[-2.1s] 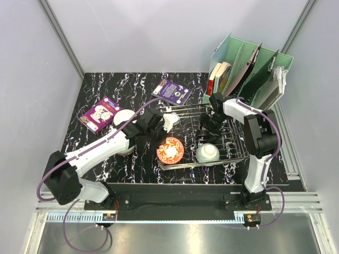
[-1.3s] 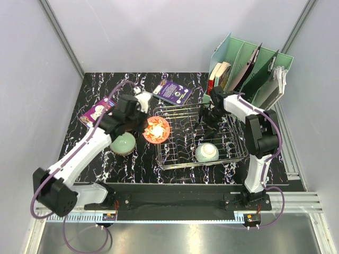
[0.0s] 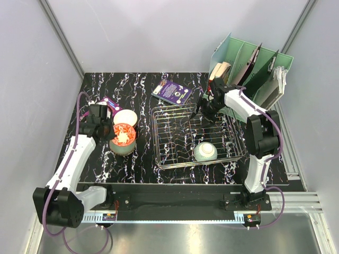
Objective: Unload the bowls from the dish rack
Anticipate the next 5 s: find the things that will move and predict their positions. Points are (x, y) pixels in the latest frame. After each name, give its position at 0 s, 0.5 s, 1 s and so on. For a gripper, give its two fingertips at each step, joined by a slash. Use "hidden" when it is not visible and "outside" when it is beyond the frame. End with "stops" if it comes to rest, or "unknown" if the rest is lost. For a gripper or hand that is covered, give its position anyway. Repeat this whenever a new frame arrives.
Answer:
orange patterned bowl: (123, 134) (123, 141) stops
pale green bowl: (206, 152) (206, 152) (206, 152) (206, 152) (206, 152) (206, 152) (206, 152) (206, 152) (206, 151) (208, 144) (209, 134)
robot's left gripper: (112, 137)/(112, 137) (113, 145)/(113, 145) (108, 146)/(116, 143) (107, 127)/(115, 125) (133, 126)/(142, 126) (129, 134)/(139, 134) (128, 137)/(137, 137) (127, 139)/(137, 139) (127, 139)/(136, 140) (128, 140)/(138, 140) (142, 136)/(152, 136)
robot's right gripper: (188, 121)/(199, 129) (188, 119)/(198, 127) (188, 118)/(198, 126) (189, 117)/(200, 126) (202, 132)/(218, 136) (205, 148)/(222, 150) (201, 148)/(217, 149) (202, 149)/(212, 151) (203, 148)/(214, 149) (204, 140)/(214, 141) (207, 130)/(217, 133)

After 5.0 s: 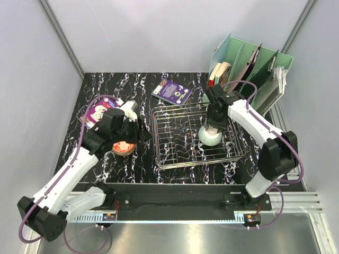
pale green bowl: (210, 135) (205, 123) (199, 119) (196, 116) (194, 115) (193, 118) (192, 119) (189, 123) (191, 128) (200, 124) (202, 124)
wire dish rack: (198, 135) (198, 135) (198, 135) (198, 135) (198, 135) (198, 135) (197, 135) (195, 135) (189, 134) stops
robot's left gripper: (142, 136)/(152, 136) (164, 126)/(173, 127) (180, 120)/(187, 119) (183, 117)/(187, 115) (187, 115)/(190, 113) (191, 115)/(191, 113) (190, 116)/(191, 114) (188, 121)/(190, 121) (189, 122)/(189, 122) (187, 121)/(189, 121) (183, 122)/(184, 122)
robot's right gripper: (207, 130)/(217, 133) (204, 118)/(213, 122) (199, 115)/(208, 119) (198, 112)/(206, 116) (195, 111)/(203, 115) (195, 114)/(203, 119) (195, 116)/(202, 121) (195, 118)/(201, 122) (196, 123)/(201, 126) (196, 126)/(202, 130) (199, 125)/(209, 132)

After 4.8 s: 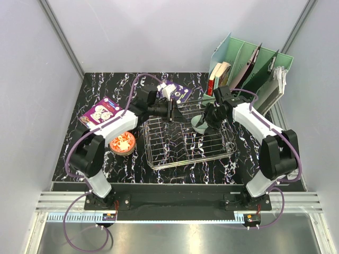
pale green bowl: (201, 124) (202, 124) (202, 124) (201, 124) (200, 124) (203, 116) (230, 122) (252, 135) (247, 144) (245, 145) (246, 146)
robot's left gripper: (186, 122)/(187, 122) (179, 124)/(181, 124) (173, 129)/(175, 129) (170, 132)/(172, 132) (167, 133)/(169, 133) (165, 132)/(167, 133) (164, 131)/(166, 131) (162, 133)/(164, 133) (161, 135)/(163, 135) (159, 136)/(161, 137) (158, 136)/(161, 137)
robot's right gripper: (196, 127)/(204, 132) (201, 128)/(212, 135) (202, 124)/(212, 132) (204, 127)/(212, 134) (208, 133)/(208, 133) (210, 126)/(210, 126) (247, 123)/(247, 123) (259, 150)/(259, 150) (252, 155)/(252, 155) (250, 156)/(250, 157) (247, 153)/(251, 161)

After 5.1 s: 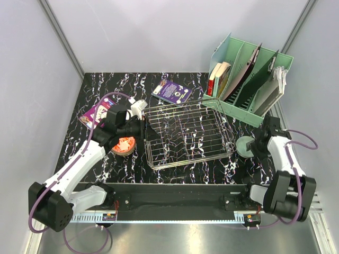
wire dish rack: (188, 134) (188, 134) (188, 134) (188, 134) (191, 133) (188, 130) (186, 129) (184, 128) stops
robot's left gripper: (158, 136)/(160, 137) (142, 136)/(151, 136) (138, 133)/(147, 133) (142, 132)/(149, 131) (147, 131)/(149, 131) (145, 122)/(146, 122) (136, 117)/(143, 117) (132, 109)/(142, 109) (120, 116)/(132, 114) (115, 134)/(126, 129) (110, 130)/(121, 125)
robot's right gripper: (248, 151)/(252, 160) (252, 140)/(257, 152) (253, 127)/(259, 139) (251, 127)/(257, 139) (249, 127)/(255, 138) (249, 127)/(254, 138) (247, 127)/(253, 139) (246, 130)/(252, 141) (255, 109)/(264, 121) (255, 92)/(259, 105) (255, 83)/(258, 96)

